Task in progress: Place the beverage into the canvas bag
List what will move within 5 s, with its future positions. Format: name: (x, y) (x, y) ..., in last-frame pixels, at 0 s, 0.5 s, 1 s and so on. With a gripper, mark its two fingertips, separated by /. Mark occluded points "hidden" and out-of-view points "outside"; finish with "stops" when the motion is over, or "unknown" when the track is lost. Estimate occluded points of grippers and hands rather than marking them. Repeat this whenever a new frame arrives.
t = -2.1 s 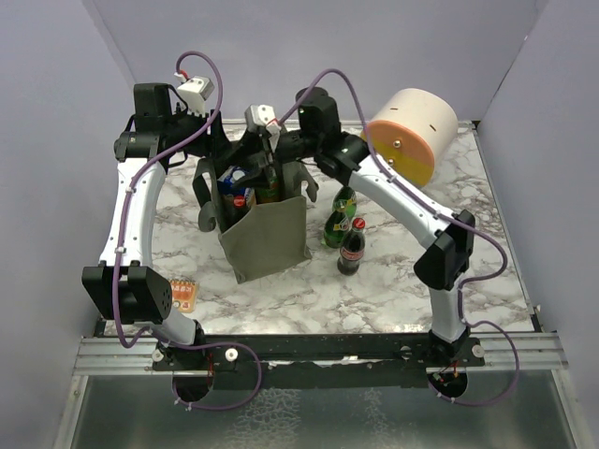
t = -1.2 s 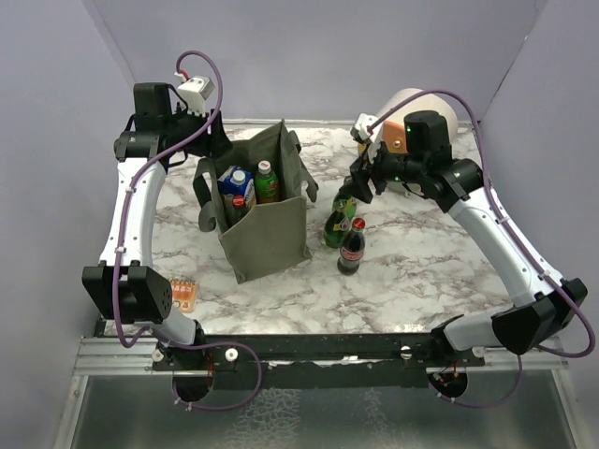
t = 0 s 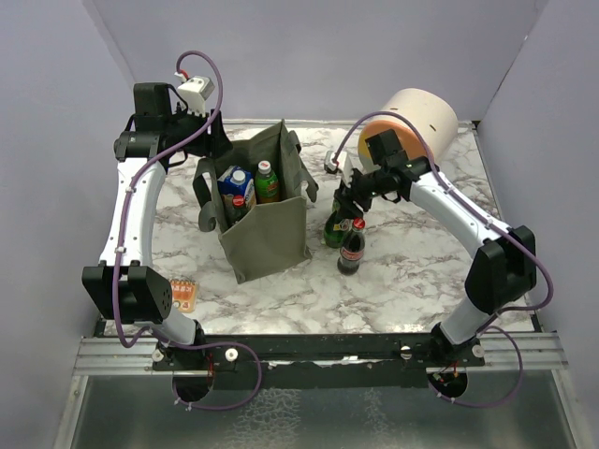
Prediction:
green glass bottle: (336, 226) (335, 220) (333, 179) (335, 127) (290, 146) (271, 168) (268, 188) (268, 195) hidden hidden hidden
robot's right gripper: (337, 216)/(340, 201) (336, 212)/(338, 204) (331, 167)/(335, 158) (329, 99)/(336, 87) (271, 123)/(275, 110) (253, 146)/(256, 134) (249, 176)/(250, 166) (257, 193)/(258, 184) (258, 203)/(258, 195) (260, 205)/(260, 197) (261, 208)/(260, 199)

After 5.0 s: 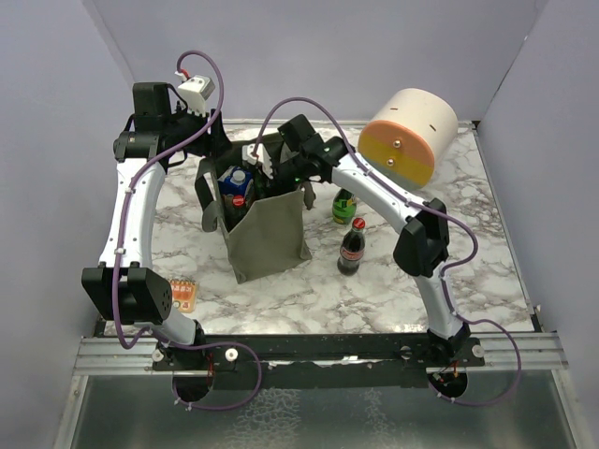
robot's left gripper: (214, 139)/(231, 144) (214, 139)/(231, 144) (214, 139)/(231, 144) (214, 139)/(231, 144) (214, 139)/(231, 144) (214, 139)/(231, 144) (214, 139)/(232, 144) (215, 139)/(232, 144) (206, 138)/(227, 145) (198, 153)/(214, 158) (210, 162)/(212, 162)
robot's right gripper: (261, 208)/(260, 199) (261, 210)/(260, 202) (260, 210)/(259, 201) (254, 205)/(253, 189) (255, 197)/(254, 177) (276, 160)/(280, 137) (334, 163)/(344, 145) (339, 191)/(349, 174) (339, 196)/(347, 181) (339, 195)/(346, 182) (341, 191)/(345, 184)

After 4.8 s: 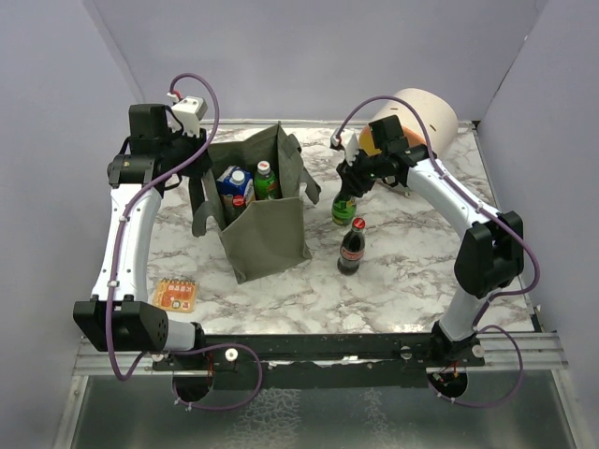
green glass bottle: (344, 202) (344, 202) (343, 167) (302, 142) (288, 153) (285, 177) (280, 191) (280, 195) (280, 197) (279, 198) hidden
robot's left gripper: (206, 161)/(212, 163) (213, 162)/(215, 162) (214, 162)/(216, 162) (215, 161)/(216, 162) (215, 161)/(216, 162) (215, 161)/(216, 162) (211, 157)/(219, 160) (201, 136)/(225, 152) (216, 191)/(229, 217) (238, 218)/(244, 238) (248, 240)/(248, 241)
robot's right gripper: (341, 192)/(346, 183) (342, 191)/(346, 184) (343, 153)/(348, 145) (316, 105)/(323, 93) (280, 133)/(284, 122) (274, 155)/(276, 144) (267, 180)/(268, 171) (270, 191)/(271, 182) (268, 192)/(270, 183) (266, 195)/(267, 186) (261, 201)/(262, 192)

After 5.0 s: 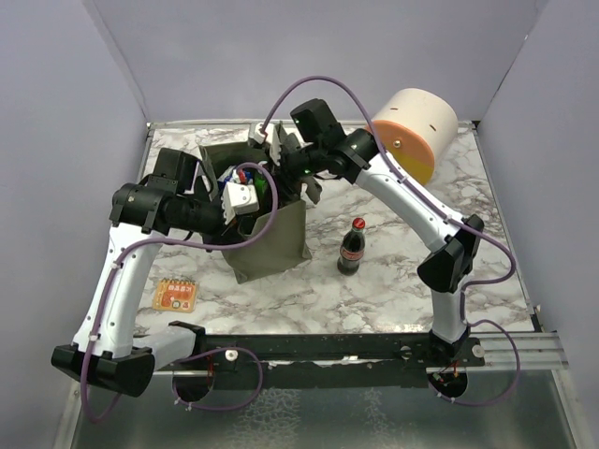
robot's right gripper: (261, 201)/(262, 192) (252, 216)/(252, 207) (253, 235)/(251, 226) (251, 243)/(249, 234) (247, 242)/(246, 233) (242, 240)/(242, 231) (239, 249)/(238, 239) (238, 250)/(236, 241) (242, 253)/(239, 243) (240, 254)/(237, 242) (239, 252)/(235, 239)

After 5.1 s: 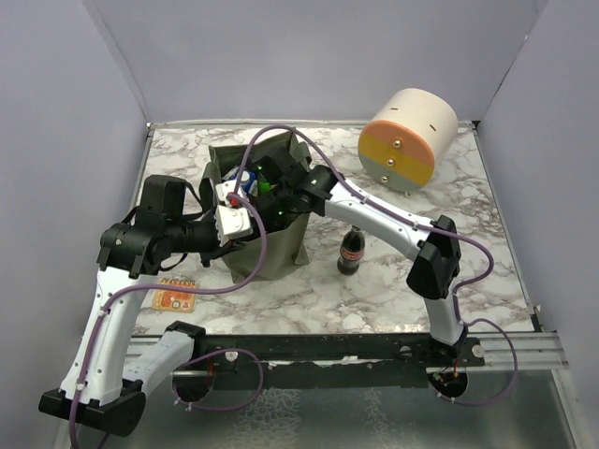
cola bottle with red cap: (351, 249) (351, 249) (351, 249) (351, 249) (351, 249) (351, 249) (351, 249) (351, 249) (351, 249) (353, 242) (350, 202)
robot's left gripper: (246, 245)/(246, 246) (246, 245)/(246, 246) (246, 242)/(246, 243) (245, 233)/(246, 238) (235, 208)/(245, 229) (210, 152)/(234, 174) (191, 140)/(220, 156) (192, 141)/(220, 155) (190, 141)/(219, 154) (191, 145)/(219, 158) (191, 148)/(217, 159)
robot's right gripper: (239, 250)/(235, 236) (243, 237)/(239, 221) (251, 207)/(249, 190) (296, 171)/(301, 152) (342, 201)/(356, 171) (353, 228)/(367, 196) (353, 244)/(364, 215) (349, 238)/(356, 218) (350, 233)/(354, 223) (353, 231)/(357, 222) (353, 186)/(358, 176)

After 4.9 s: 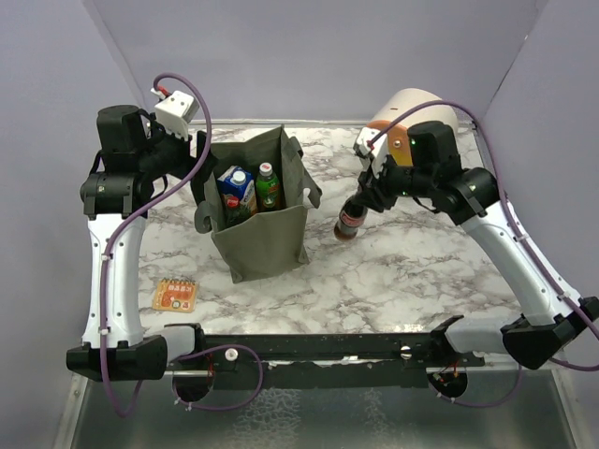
cola bottle with red cap: (352, 214) (340, 155) (320, 127) (290, 143) (286, 172) (282, 189) (283, 197) (284, 201) (285, 205) (285, 208) hidden
robot's left gripper: (191, 147)/(217, 159) (191, 150)/(216, 162) (192, 152)/(216, 164) (192, 154)/(217, 166) (196, 154)/(220, 167) (205, 157)/(226, 171) (208, 159)/(228, 174) (206, 158)/(227, 175) (206, 161)/(227, 177) (196, 155)/(219, 168) (182, 144)/(208, 155)
robot's right gripper: (353, 197)/(358, 187) (348, 129)/(354, 118) (333, 102)/(340, 91) (290, 127)/(295, 114) (281, 156)/(285, 144) (274, 173)/(276, 162) (272, 188)/(275, 177) (272, 199)/(274, 189) (271, 207)/(272, 197) (271, 211)/(272, 202) (271, 217)/(272, 208)

